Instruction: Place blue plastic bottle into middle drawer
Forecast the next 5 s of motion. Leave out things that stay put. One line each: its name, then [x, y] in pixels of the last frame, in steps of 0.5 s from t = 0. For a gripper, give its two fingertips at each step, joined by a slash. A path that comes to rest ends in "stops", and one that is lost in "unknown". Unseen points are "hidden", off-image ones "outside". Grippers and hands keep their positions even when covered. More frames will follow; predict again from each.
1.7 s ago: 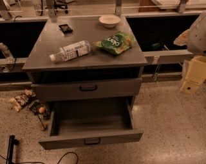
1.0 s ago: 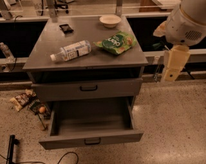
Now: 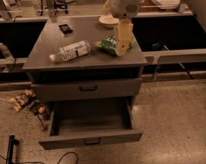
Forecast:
clear plastic bottle with blue label: [71, 52] [71, 52] [71, 52] [71, 52] [71, 52] [71, 48] [75, 44] [86, 40] [98, 42] [106, 51] [106, 68]
green chip bag: [117, 43] [117, 43] [117, 43] [117, 43] [117, 43] [117, 43] [118, 43] [122, 43] [124, 42] stops
robot gripper: [120, 55]/[117, 45] [105, 52]/[102, 44] [93, 54]/[89, 44] [82, 56]/[77, 46] [70, 59]/[65, 47] [69, 57]/[65, 47] [73, 53]/[68, 44] [82, 48]/[77, 40] [92, 49]/[88, 41] [99, 58]/[96, 49] [99, 75]/[97, 66]

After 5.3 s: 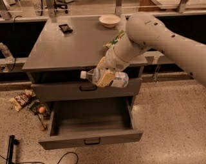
clear plastic bottle with blue label: [105, 78] [102, 91] [99, 101] [100, 104] [99, 110] [99, 114] [98, 116] [97, 119] [97, 122] [97, 123] [96, 125]
robot gripper: [99, 86]/[96, 77] [96, 98]/[93, 90] [94, 109]/[92, 100] [95, 112]/[93, 103] [94, 118]/[92, 109] [94, 121]/[92, 113] [94, 124]/[91, 115] [92, 126]/[90, 117] [92, 128]/[90, 119] [92, 129]/[91, 119] [95, 128]/[94, 116]

